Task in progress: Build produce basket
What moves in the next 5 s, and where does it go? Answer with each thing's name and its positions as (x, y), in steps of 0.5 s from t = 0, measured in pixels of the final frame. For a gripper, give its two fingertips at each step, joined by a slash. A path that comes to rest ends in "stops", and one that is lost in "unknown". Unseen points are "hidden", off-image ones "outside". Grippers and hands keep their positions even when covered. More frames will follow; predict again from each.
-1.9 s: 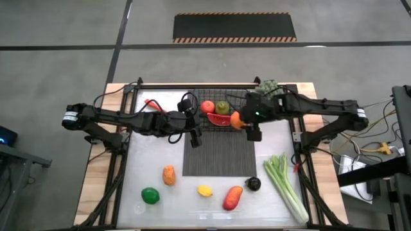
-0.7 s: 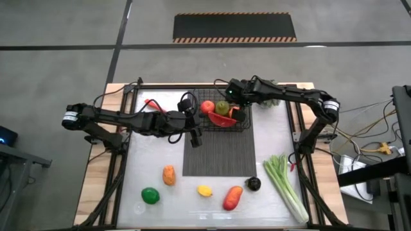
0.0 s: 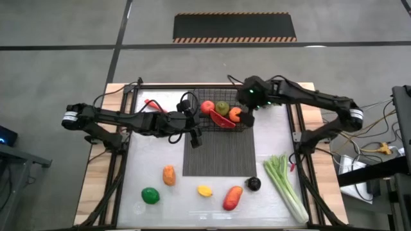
orange-brown potato: (169, 175) (169, 175) (169, 175) (169, 175) (169, 175) (170, 176) (169, 176) (168, 176) (175, 158) (192, 150) (206, 142)
robot's left gripper: (207, 117)/(210, 125) (207, 117)/(210, 126) (201, 132)/(204, 140) (184, 166)/(189, 170) (169, 172)/(174, 173) (165, 177)/(175, 180) (161, 174)/(173, 176) (163, 173)/(174, 176) (171, 160)/(178, 164) (196, 141)/(200, 150) (204, 137)/(207, 147)
robot's right gripper: (236, 115)/(239, 101) (237, 136)/(237, 121) (236, 146)/(234, 130) (237, 149)/(235, 135) (238, 150)/(236, 136) (238, 151)/(236, 137) (238, 151)/(235, 137) (238, 151)/(235, 137) (237, 150)/(234, 136) (225, 149)/(223, 134) (214, 149)/(211, 134)

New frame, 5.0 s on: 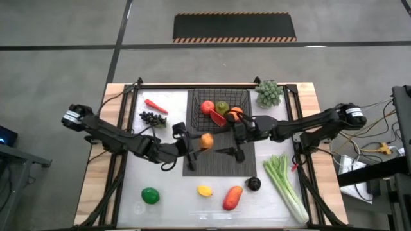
orange-brown potato: (206, 142) (208, 141) (209, 140) (212, 135) (218, 122) (216, 114) (211, 118) (207, 121) stops
robot's left gripper: (204, 137)/(207, 147) (208, 137)/(210, 146) (207, 134)/(210, 148) (204, 129)/(209, 142) (195, 123)/(201, 136) (191, 121)/(197, 135) (190, 121)/(196, 134) (190, 121)/(196, 134) (185, 116)/(193, 128) stops
robot's right gripper: (214, 149)/(211, 134) (206, 148)/(204, 135) (205, 145)/(204, 136) (206, 139)/(206, 130) (214, 119)/(218, 111) (206, 109)/(211, 103) (196, 115)/(201, 108) (195, 116)/(202, 107) (205, 118)/(211, 106) (227, 139)/(229, 124) (237, 144)/(238, 130)

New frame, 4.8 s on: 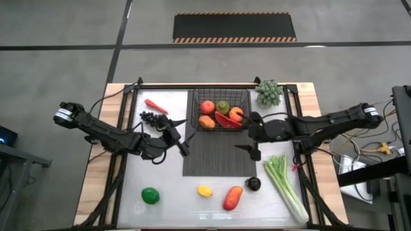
red chili pepper: (155, 106) hidden hidden (155, 106) (155, 106) (155, 108) hidden (194, 116) (206, 123) (215, 127) (214, 125)
robot's left gripper: (188, 120)/(196, 131) (178, 101)/(184, 113) (159, 96)/(160, 107) (159, 104)/(158, 114) (160, 104)/(158, 112) (159, 109)/(159, 109) (169, 95)/(169, 95) (192, 108)/(192, 109) (211, 123)/(211, 124) (216, 126)/(216, 126) (215, 122)/(216, 130)
robot's right gripper: (235, 145)/(235, 130) (238, 145)/(238, 131) (238, 147)/(238, 133) (238, 147)/(238, 133) (238, 147)/(238, 133) (238, 146)/(238, 133) (234, 146)/(234, 132) (218, 140)/(219, 125) (212, 137)/(214, 121) (213, 133)/(214, 124) (213, 130)/(214, 128)

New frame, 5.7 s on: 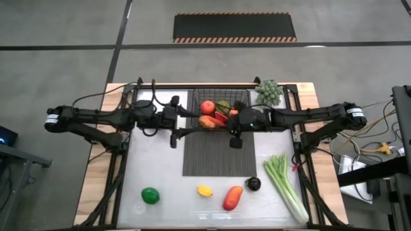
red chili pepper: (214, 121) (220, 119) (220, 119) (222, 122) stops
robot's left gripper: (199, 116)/(199, 128) (195, 114)/(195, 126) (195, 114)/(195, 126) (195, 114)/(195, 126) (195, 122)/(195, 132) (197, 144)/(197, 154) (202, 172)/(200, 182) (207, 185)/(204, 196) stops
robot's right gripper: (221, 125)/(221, 123) (227, 119)/(227, 118) (226, 119)/(225, 118) (225, 122)/(225, 116) (225, 119)/(225, 112) (230, 125)/(229, 117) (236, 140)/(234, 131) (240, 156)/(237, 148) (241, 161)/(237, 152) stops

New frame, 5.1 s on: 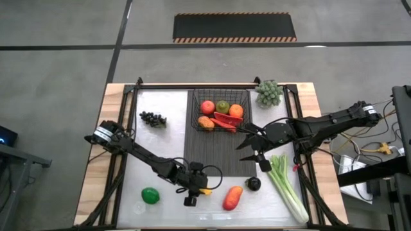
yellow lemon: (204, 189) (207, 169) (210, 148) (210, 146) (210, 143) (215, 131) (224, 116) (225, 116) (223, 120) (220, 124) (220, 125)
robot's left gripper: (204, 188)/(204, 193) (209, 171)/(208, 177) (208, 147)/(209, 152) (208, 139)/(209, 145) (208, 137)/(210, 146) (203, 128)/(207, 141) (198, 123)/(204, 136) stops
robot's right gripper: (239, 159)/(236, 151) (237, 158)/(234, 149) (230, 154)/(227, 144) (213, 146)/(213, 136) (212, 142)/(212, 138) (215, 133)/(215, 129) (223, 113)/(225, 110) (221, 116)/(225, 112) (219, 117)/(225, 110) (224, 130)/(228, 122) (244, 167)/(244, 157)

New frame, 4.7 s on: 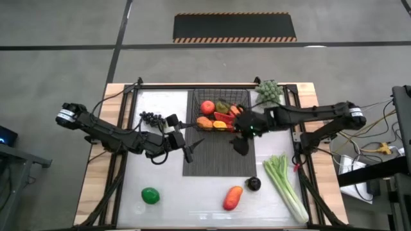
dark mangosteen: (253, 184) (253, 184) hidden hidden hidden hidden (241, 164) (229, 150) (228, 148) stops
robot's left gripper: (199, 124)/(204, 137) (199, 124)/(204, 137) (199, 124)/(204, 137) (199, 124)/(204, 137) (199, 124)/(204, 137) (199, 124)/(204, 137) (205, 134)/(207, 148) (213, 143)/(213, 158) (225, 139)/(226, 153) (228, 140)/(229, 152) (228, 140)/(229, 150)
robot's right gripper: (229, 141)/(232, 133) (249, 178)/(251, 165) (257, 195)/(258, 180) (254, 194)/(255, 179) (252, 196)/(254, 182) (252, 193)/(253, 183) (239, 168)/(240, 157) (229, 155)/(232, 144) (228, 154)/(231, 143) (228, 154)/(231, 143) (228, 155)/(232, 139)

